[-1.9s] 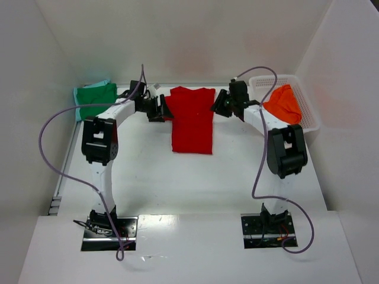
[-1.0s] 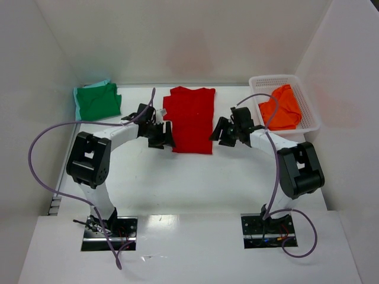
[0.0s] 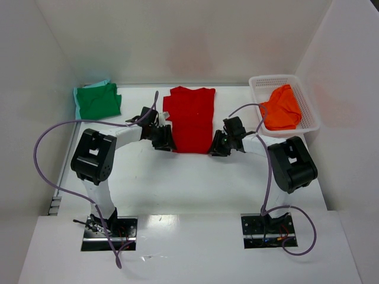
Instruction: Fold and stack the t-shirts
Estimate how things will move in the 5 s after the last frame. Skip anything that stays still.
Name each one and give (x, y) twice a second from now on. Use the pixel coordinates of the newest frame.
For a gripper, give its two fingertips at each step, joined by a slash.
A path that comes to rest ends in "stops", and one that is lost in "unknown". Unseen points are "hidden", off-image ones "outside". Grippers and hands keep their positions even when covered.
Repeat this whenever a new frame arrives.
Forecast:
red t-shirt: (191, 120) (191, 120) (191, 121) (190, 121) (190, 125) (188, 137) (187, 137) (186, 137) (185, 135) stops
robot's left gripper: (170, 150)/(176, 149) (174, 151)/(174, 151) (172, 150)/(172, 150) (171, 152)/(171, 152) (170, 157)/(170, 157) (168, 167)/(168, 167) (164, 161)/(164, 161) (161, 143)/(161, 143) (162, 129)/(162, 129) (166, 117)/(166, 117) (165, 119)/(165, 119)
robot's right gripper: (208, 153)/(212, 154) (210, 153)/(210, 153) (213, 153)/(213, 153) (213, 152)/(213, 152) (214, 155)/(214, 155) (212, 166)/(212, 166) (215, 162)/(215, 162) (213, 139)/(213, 139) (209, 122)/(209, 122) (211, 113)/(211, 113) (209, 115)/(209, 115)

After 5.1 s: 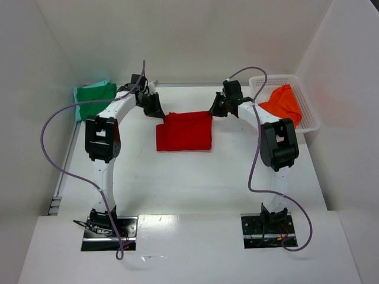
robot's left gripper: (164, 117)/(164, 117) (149, 113)/(161, 110) (175, 127)/(175, 127) (174, 126)/(174, 126) (166, 115)/(167, 115) (169, 119)/(173, 118) (172, 116)/(172, 116) (162, 116)/(173, 112) (159, 128)/(171, 125) (165, 126)/(176, 124) (169, 126)/(181, 124)
robot's right gripper: (209, 113)/(210, 113) (213, 101)/(223, 105) (208, 118)/(209, 118) (201, 126)/(201, 126) (202, 127)/(202, 127) stops

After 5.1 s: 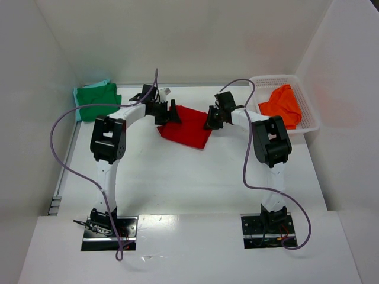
red t-shirt: (186, 127) (187, 127) (182, 126) (175, 121) (162, 113) (131, 100) (113, 94) (102, 93) (95, 94) (96, 99) (97, 101)
robot's left gripper: (170, 126)/(181, 123) (174, 129)/(183, 126) (171, 134)/(176, 131) (172, 131)/(172, 131) (150, 111)/(150, 111) (124, 98)/(124, 98) (102, 94)/(102, 94) (82, 85)/(82, 85) (79, 96)/(87, 92) (68, 98)/(84, 89) (99, 83)/(119, 78)
robot's right gripper: (203, 128)/(204, 128) (202, 126)/(203, 126) (202, 125)/(203, 126) (202, 125)/(204, 125) (210, 106)/(225, 110) (221, 113)/(237, 118) (221, 120)/(236, 127) (220, 123)/(236, 130) (221, 123)/(237, 130) (225, 121)/(241, 128) (249, 102)/(267, 111)

